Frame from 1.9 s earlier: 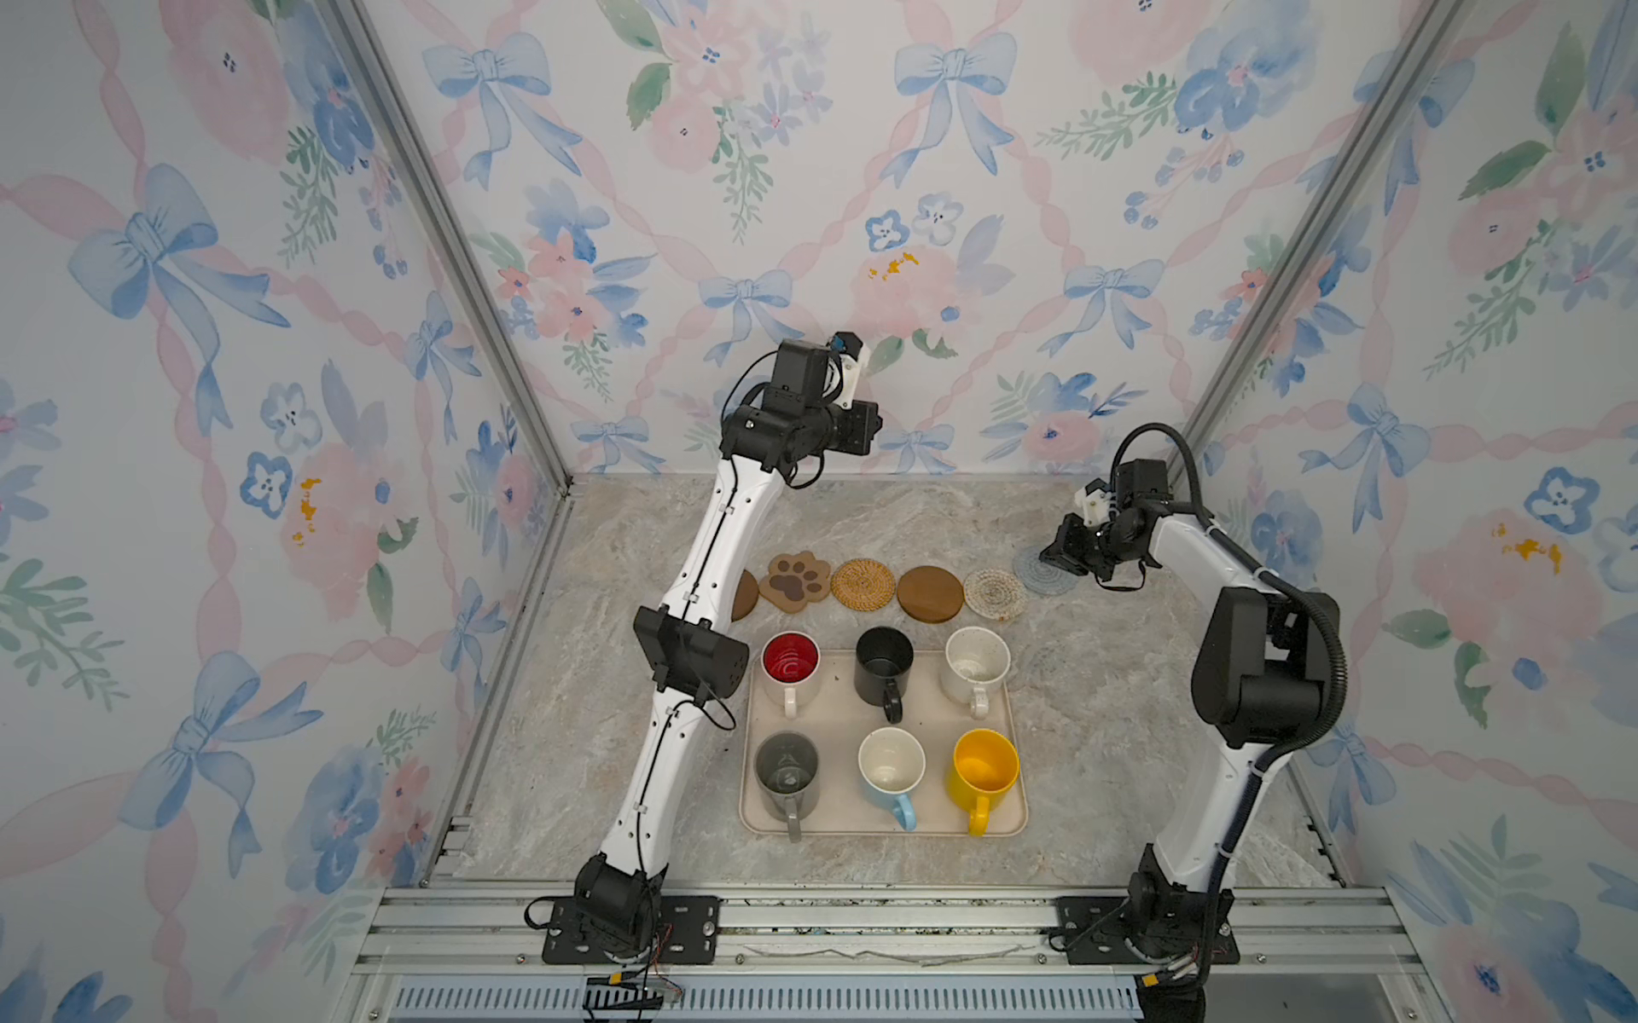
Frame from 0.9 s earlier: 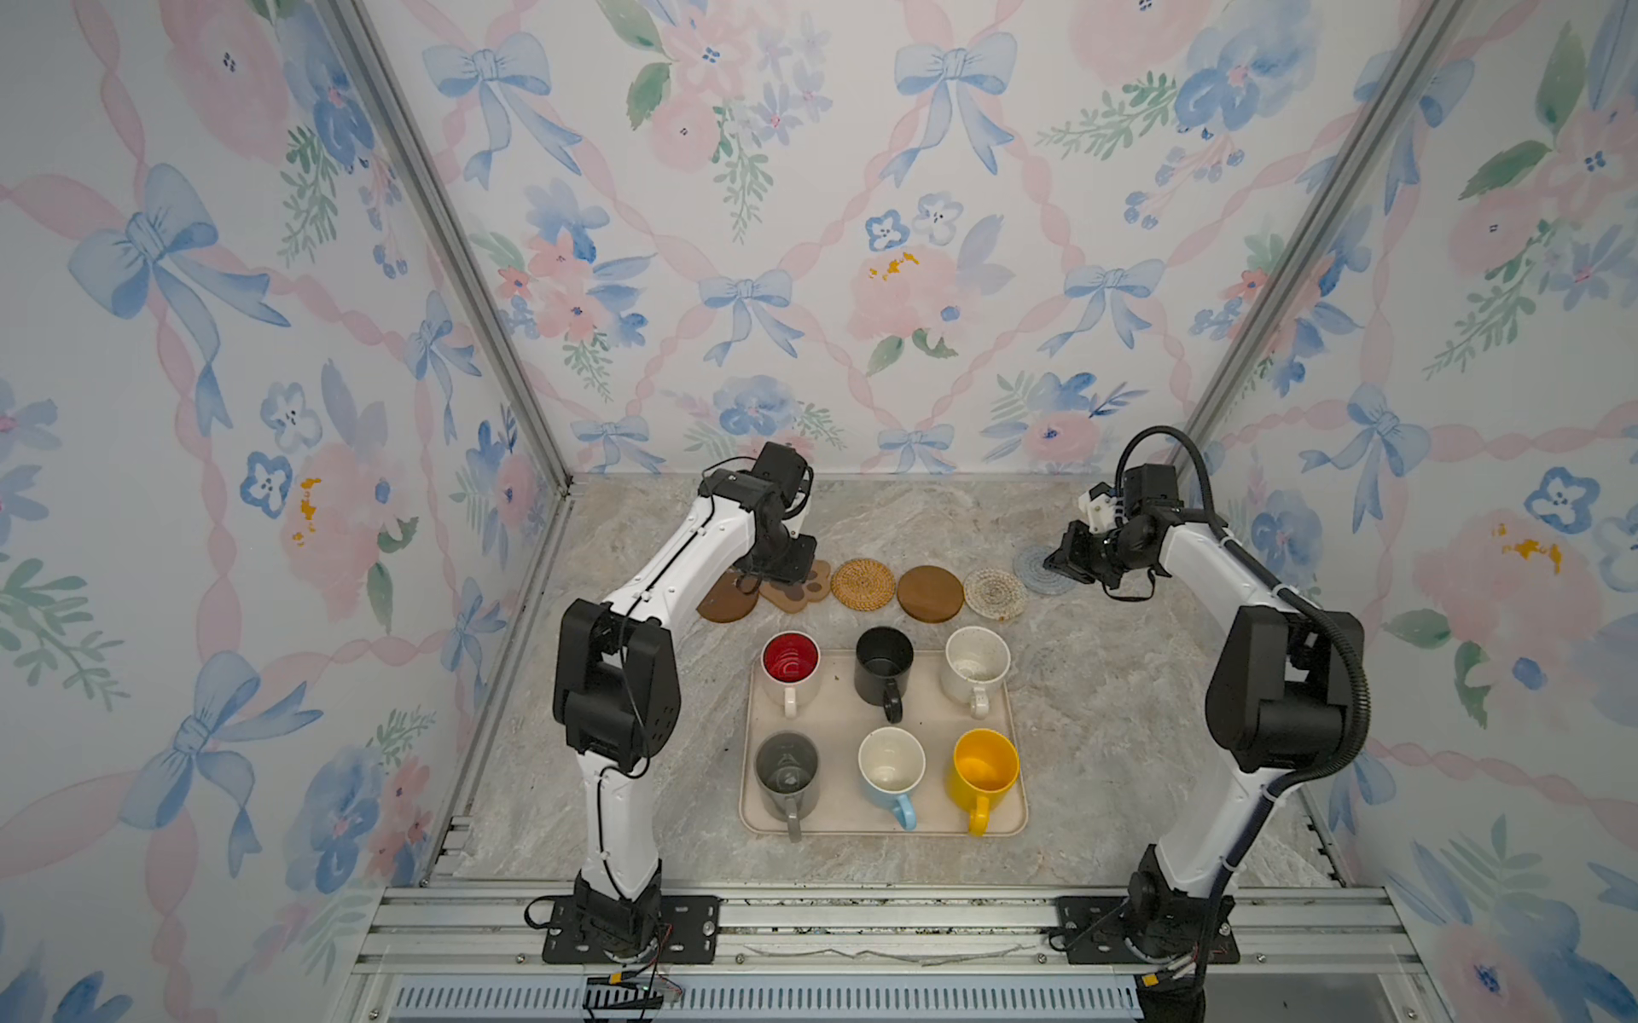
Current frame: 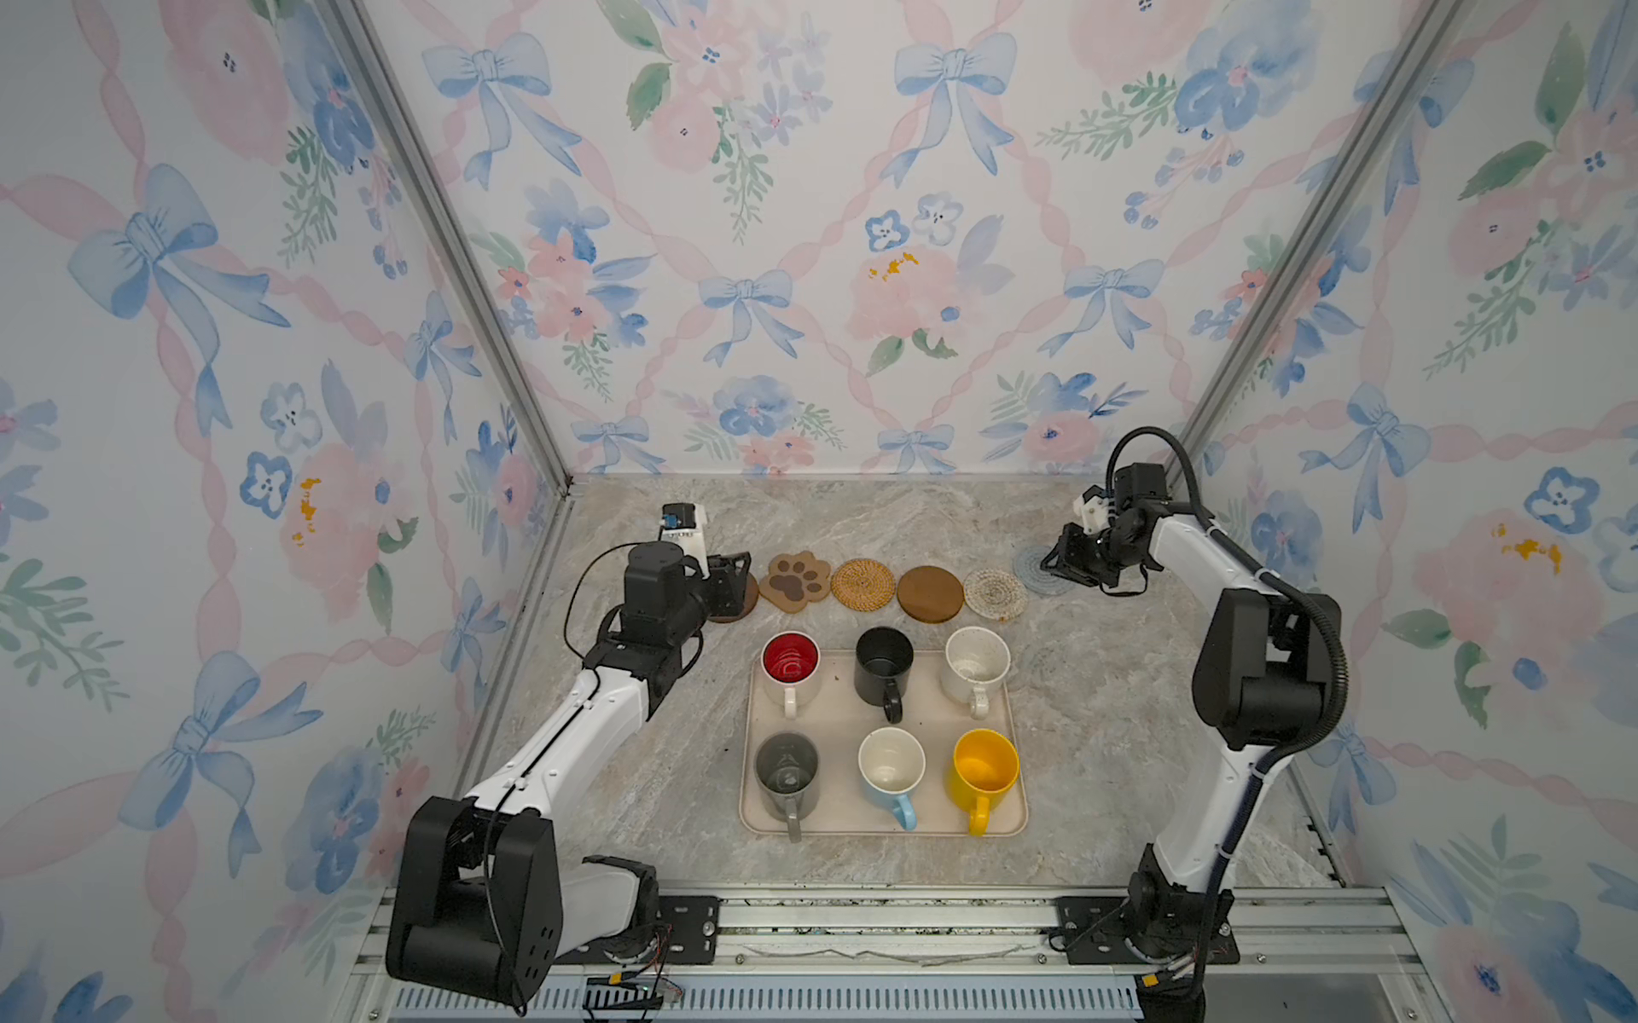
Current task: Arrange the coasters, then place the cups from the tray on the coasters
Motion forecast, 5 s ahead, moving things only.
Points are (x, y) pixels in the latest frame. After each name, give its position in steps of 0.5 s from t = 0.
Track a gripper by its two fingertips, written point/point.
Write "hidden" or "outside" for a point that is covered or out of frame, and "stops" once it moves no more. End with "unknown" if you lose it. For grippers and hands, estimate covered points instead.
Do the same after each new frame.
blue-grey round coaster: (1044, 568) (1044, 568) (1047, 573) (1052, 582) (1059, 592) (1064, 599) (1058, 601) stops
robot's left gripper: (722, 560)/(746, 559) (707, 573)/(731, 571) (704, 574)/(728, 571) (705, 588)/(729, 585) (707, 592)/(731, 589) (709, 597)/(732, 595) (708, 598)/(732, 596) (708, 598)/(733, 596) (714, 600)/(737, 598) (769, 537)/(785, 535) (832, 525)/(846, 525)
robot's right gripper: (1040, 566)/(1051, 571) (1042, 561)/(1048, 564) (1037, 560)/(1048, 565) (1043, 570)/(1056, 573) (1053, 587)/(1067, 589) (1058, 596)/(1072, 599) (1045, 595)/(1057, 598) (1040, 593)/(1052, 595) (1032, 587)/(1048, 591) (996, 550)/(1006, 553) (936, 597)/(937, 597)

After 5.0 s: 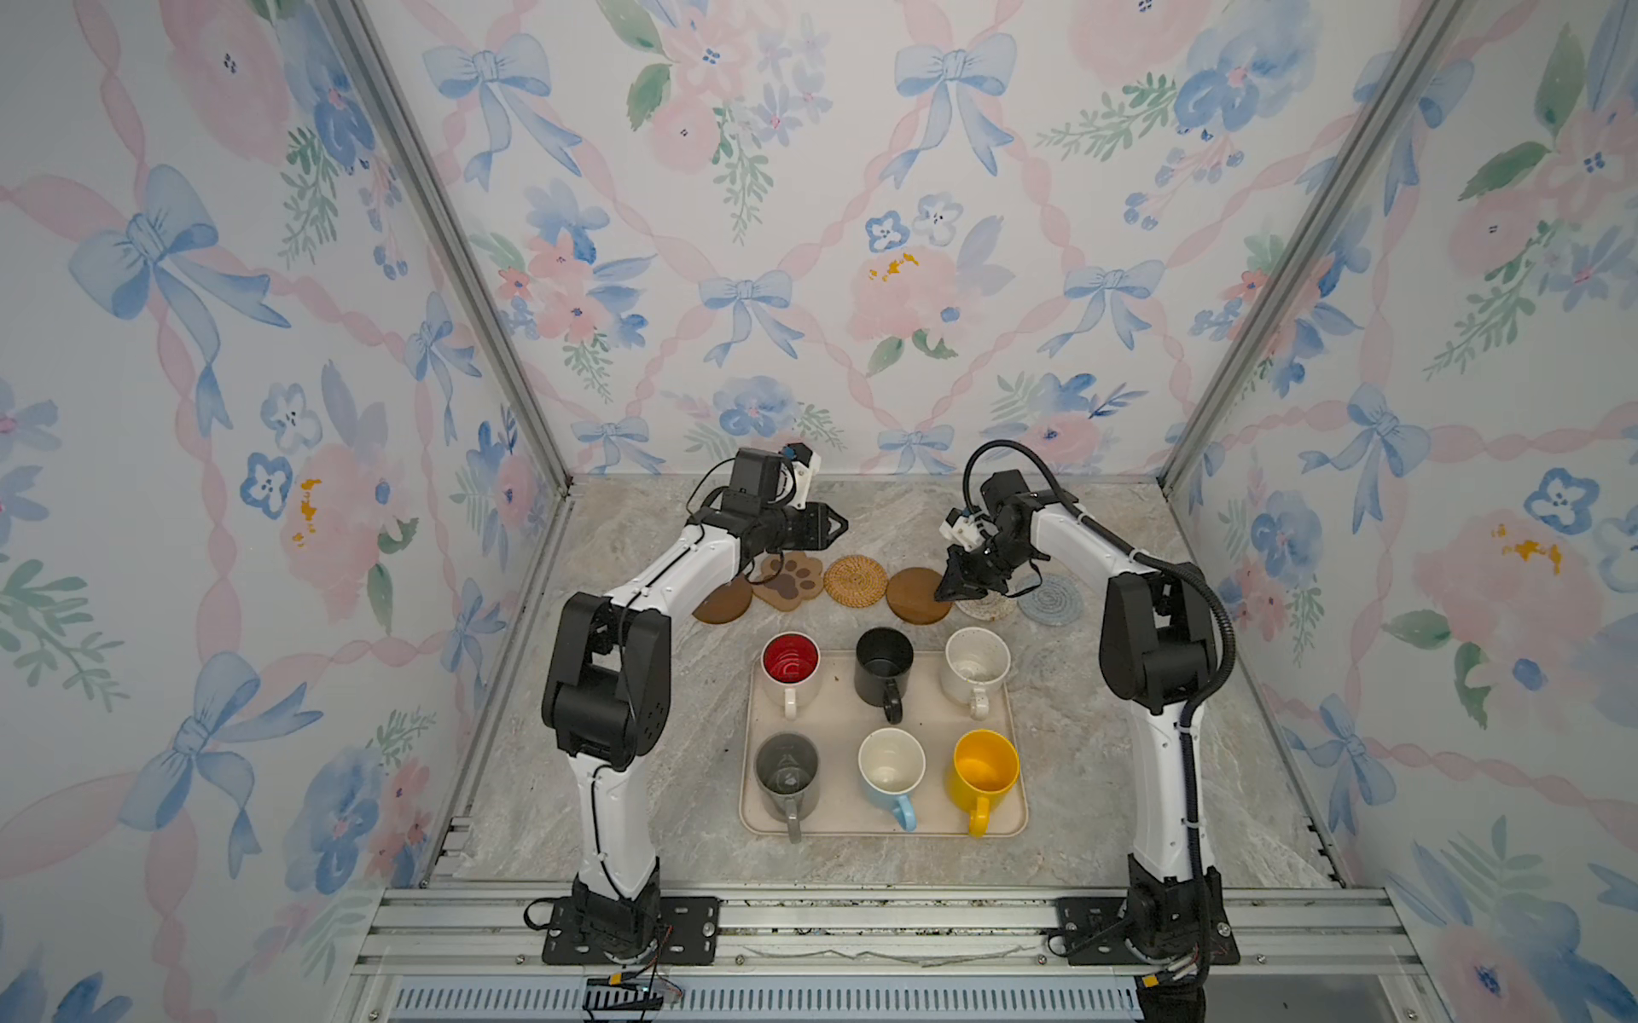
robot's left gripper: (832, 525)/(846, 525) (838, 539)/(851, 538) (840, 554)/(853, 553) (841, 556)/(853, 555) (844, 567)/(855, 566) (851, 579)/(861, 578) (848, 582)/(858, 582) (846, 586)/(855, 586) (843, 590)/(854, 590) (837, 588)/(855, 587) (844, 559)/(861, 558)

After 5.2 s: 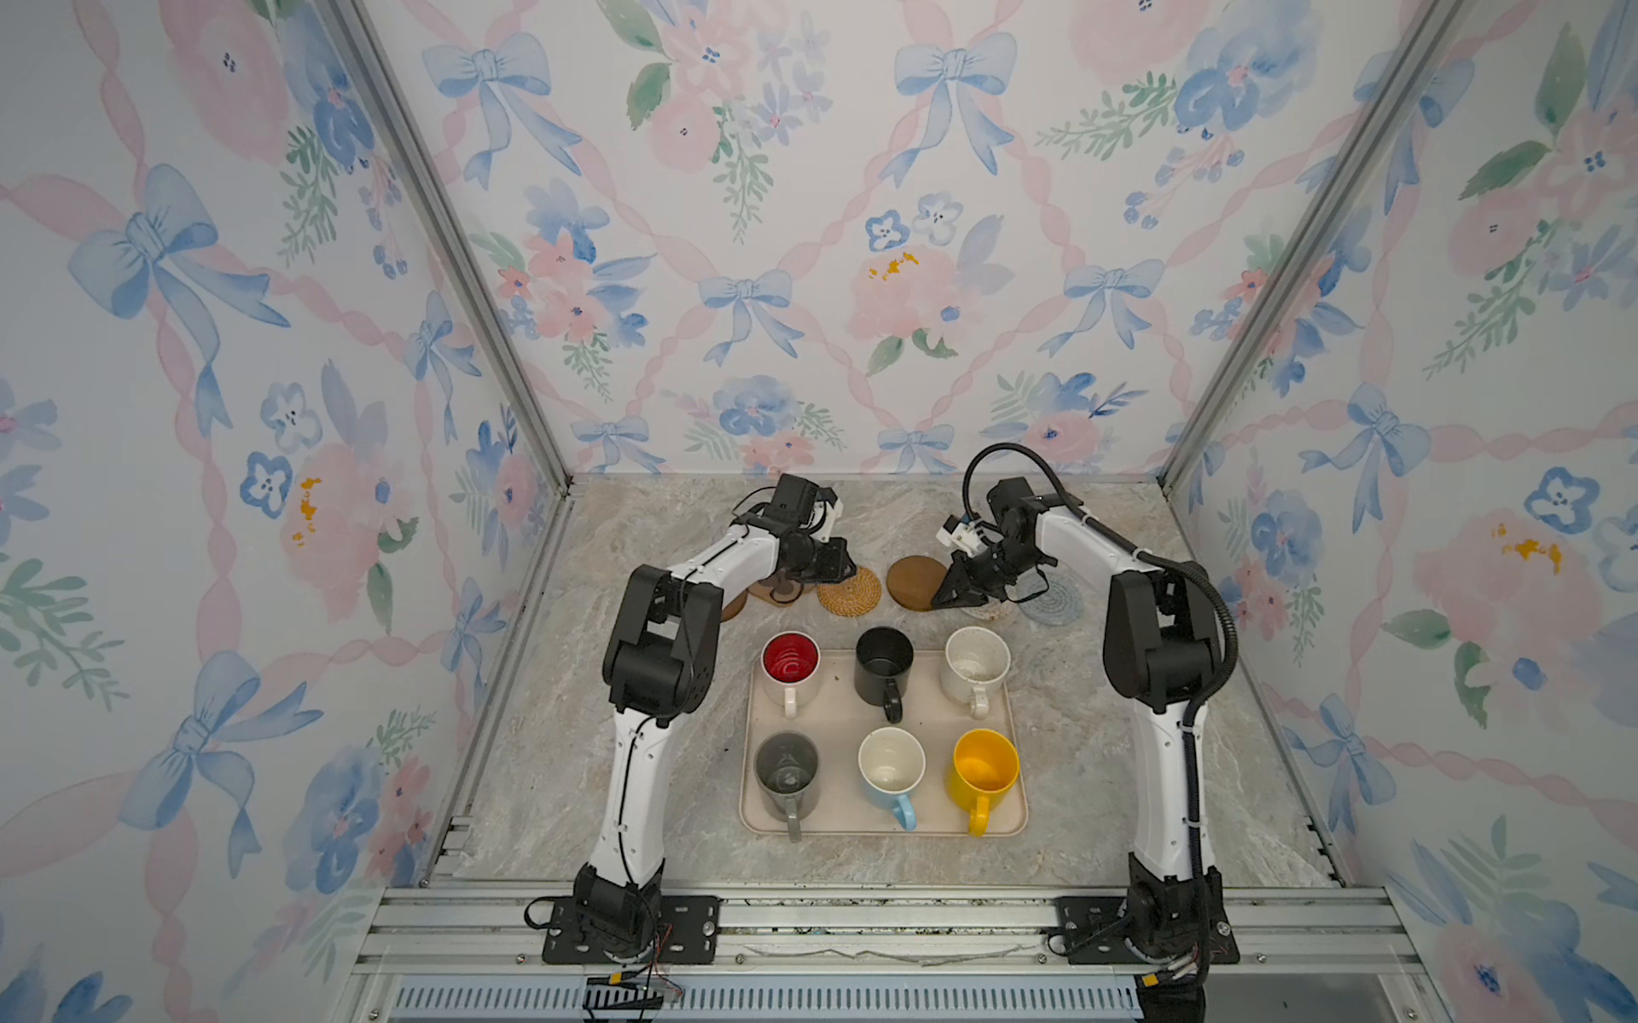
robot's left gripper: (844, 572)/(854, 571) (844, 584)/(851, 584) (850, 578)/(857, 578) (846, 574)/(859, 573) (847, 538)/(862, 538) (847, 499)/(868, 503) (777, 559)/(810, 568) (753, 600)/(793, 609) (750, 609)/(793, 618) stops
robot's right gripper: (934, 605)/(934, 605) (949, 583)/(950, 583) (952, 589)/(953, 589) (952, 581)/(952, 581) (958, 575)/(959, 576) (970, 582)/(983, 582) (976, 661)/(1014, 649) (978, 739)/(1030, 724) (966, 793)/(1025, 782) (956, 812)/(1020, 809) (955, 803)/(1000, 808)

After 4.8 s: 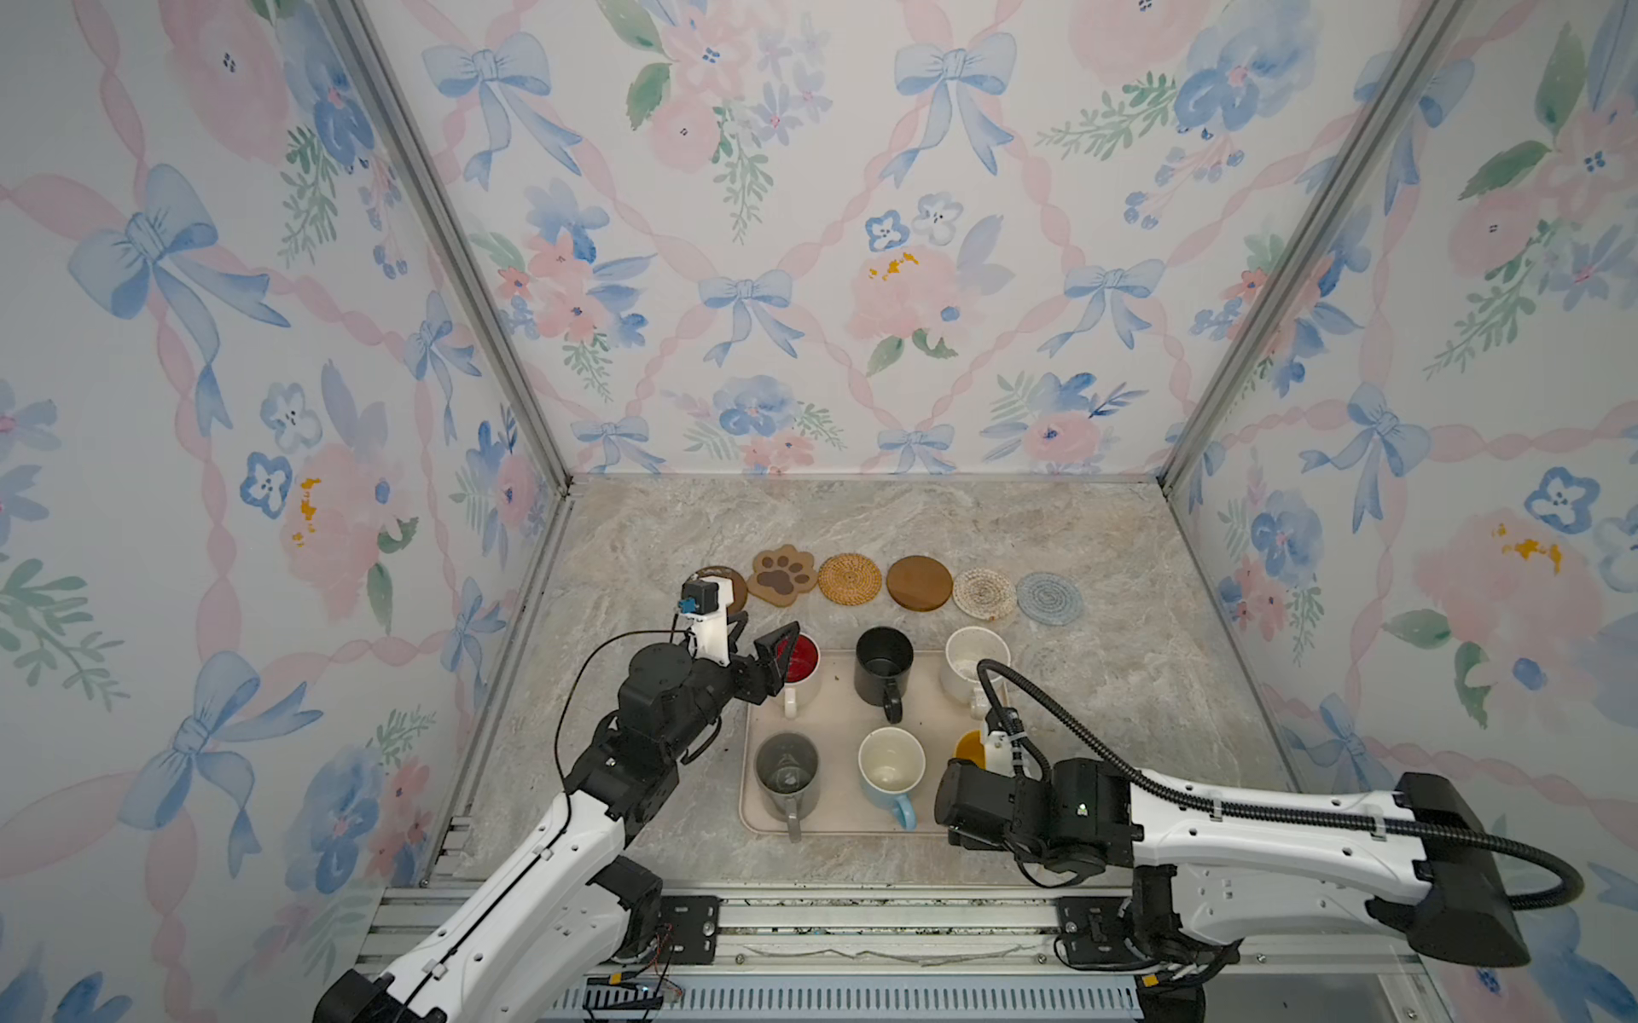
yellow mug: (983, 772) (983, 772) (983, 767) (985, 764) (986, 762) (988, 763) (990, 772) (1030, 760) (1065, 730) (1075, 637) (1077, 550)
robot's right gripper: (951, 806)/(1005, 809) (952, 801)/(989, 807) (965, 810)/(988, 814) (969, 807)/(993, 811) (971, 804)/(992, 808) (977, 804)/(988, 806) (987, 828)/(998, 828) (1022, 820)/(1033, 820) (1072, 778)/(1084, 780) (1074, 677)/(1084, 678) (1078, 586)/(1088, 587)

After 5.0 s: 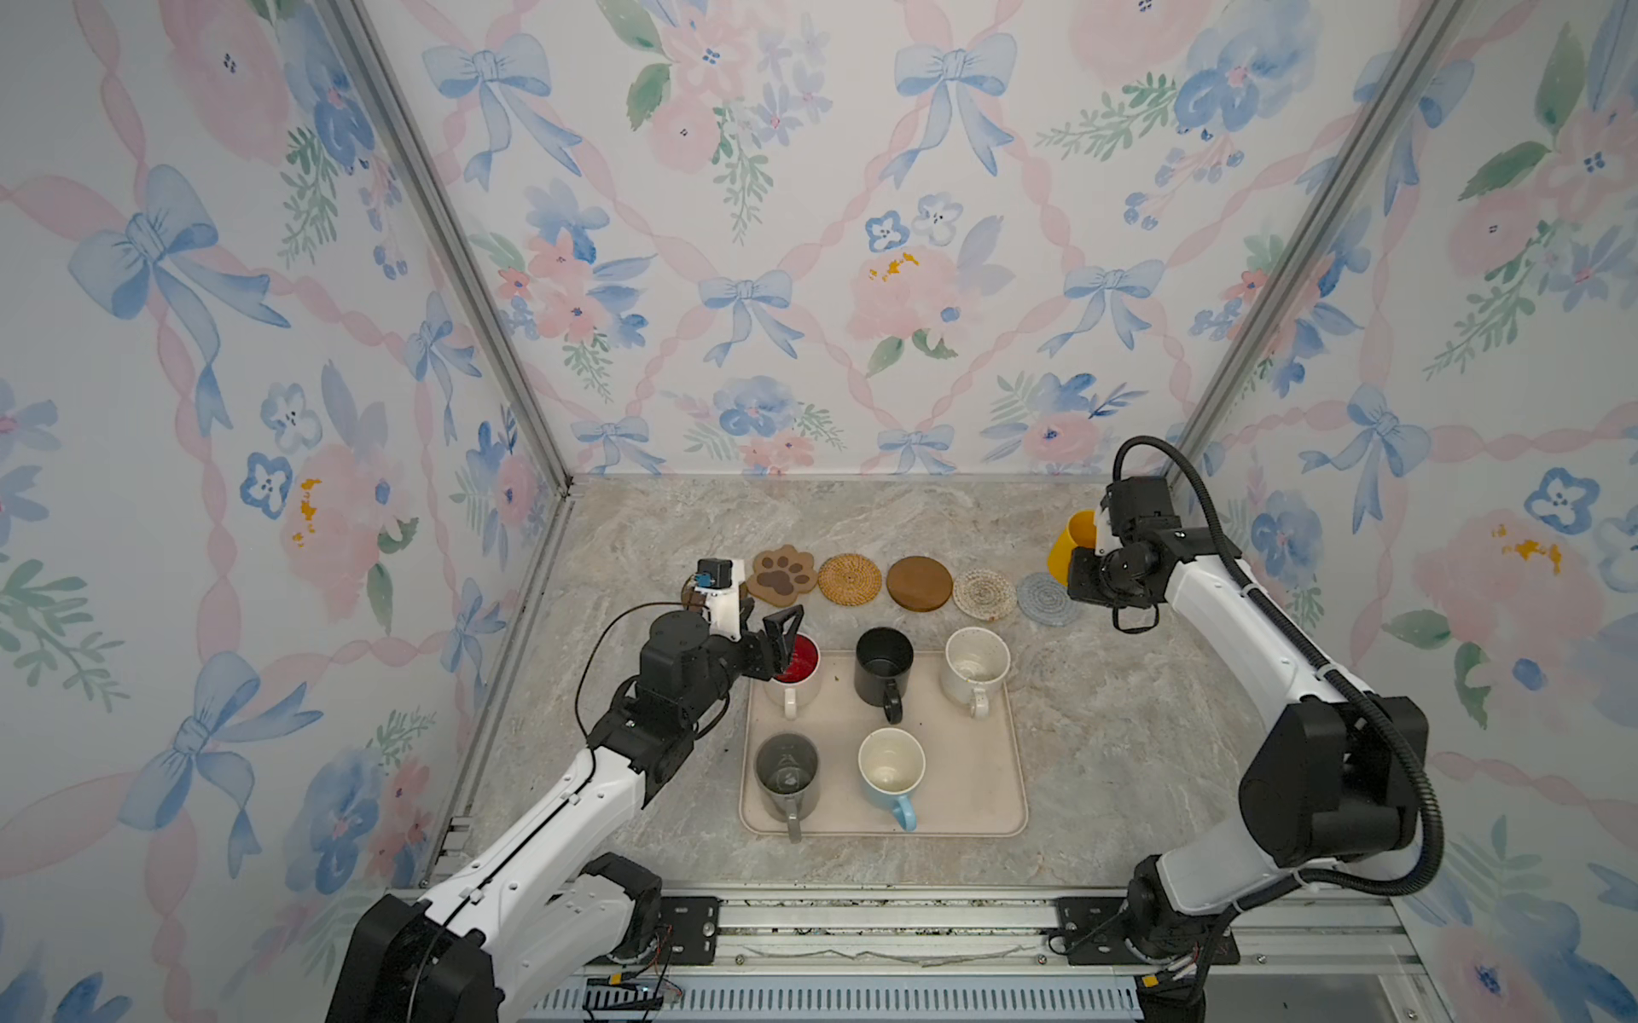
yellow mug: (1077, 550) (1062, 563) (1059, 567) (1057, 571) (1057, 573) stops
robot's right gripper: (1078, 586)/(1088, 587) (1061, 593)/(1070, 594) (1056, 594)/(1065, 595) stops

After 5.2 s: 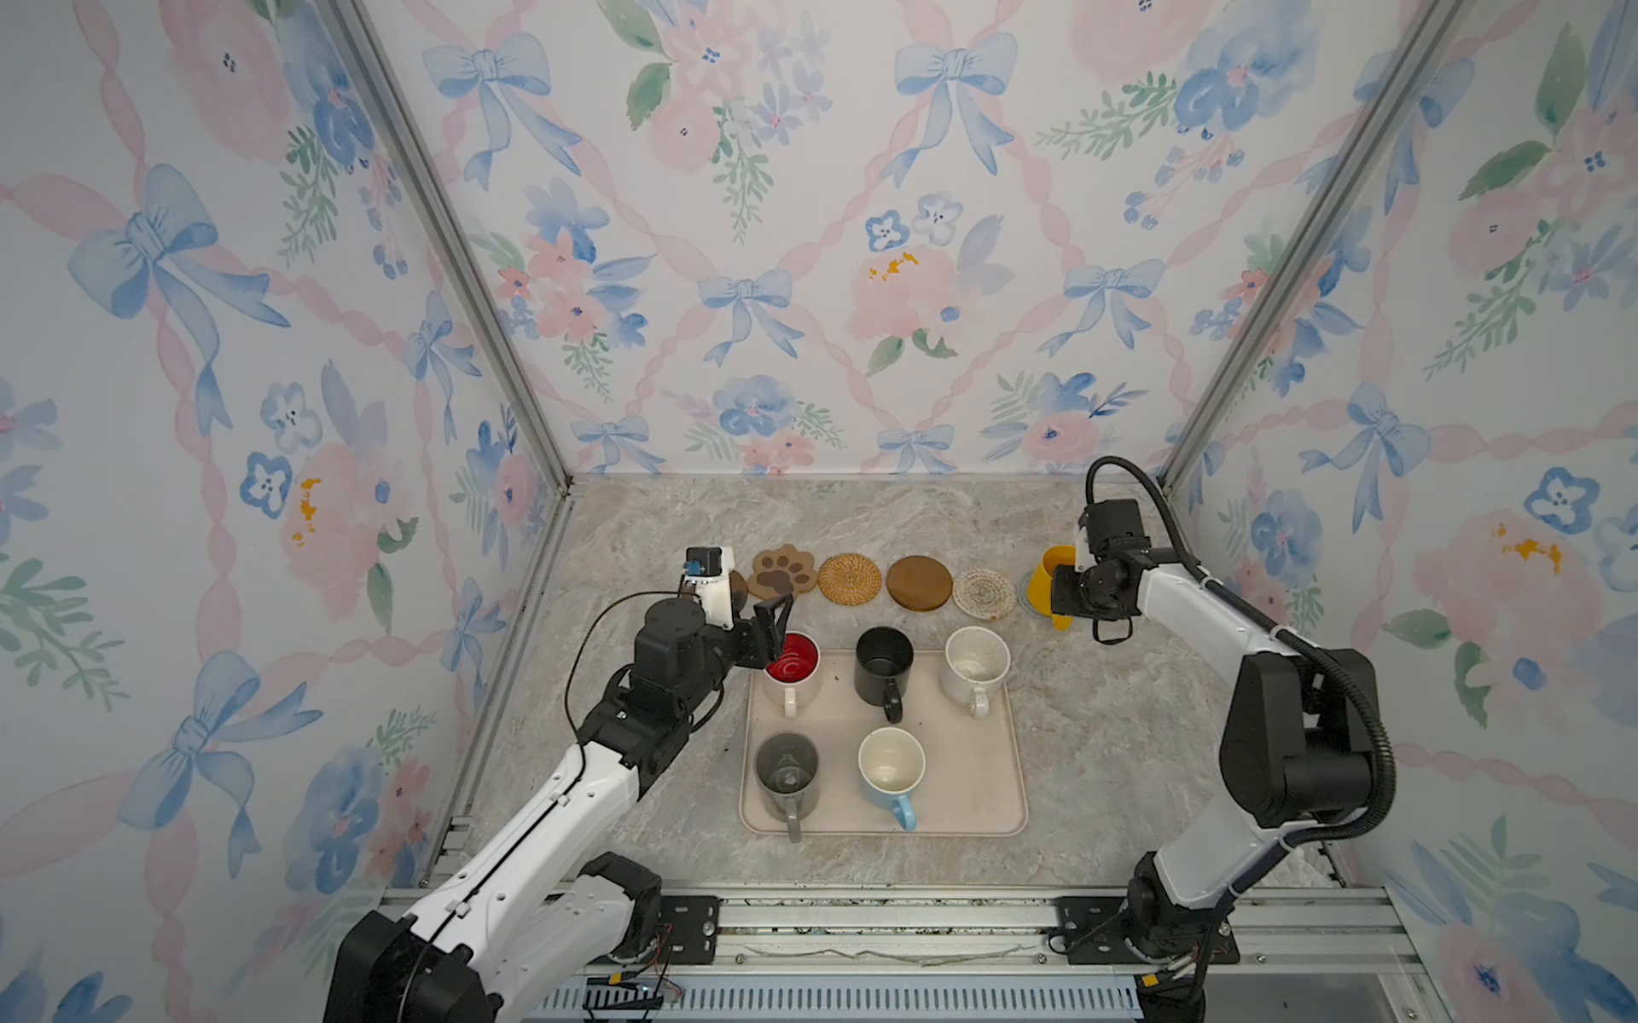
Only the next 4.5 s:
robot's left gripper: (744, 595)/(787, 599) (761, 610)/(803, 617) (755, 671)/(798, 677) (761, 682)/(805, 687) (763, 688)/(805, 691) (767, 700)/(807, 704) (764, 705)/(800, 708) (766, 705)/(798, 708) (779, 705)/(789, 706) (782, 703)/(787, 703)
robot's right gripper: (1051, 598)/(1079, 602) (1046, 565)/(1084, 569) (997, 564)/(1037, 566) (981, 550)/(1022, 554) (977, 572)/(1020, 576) (972, 573)/(1013, 579) stops

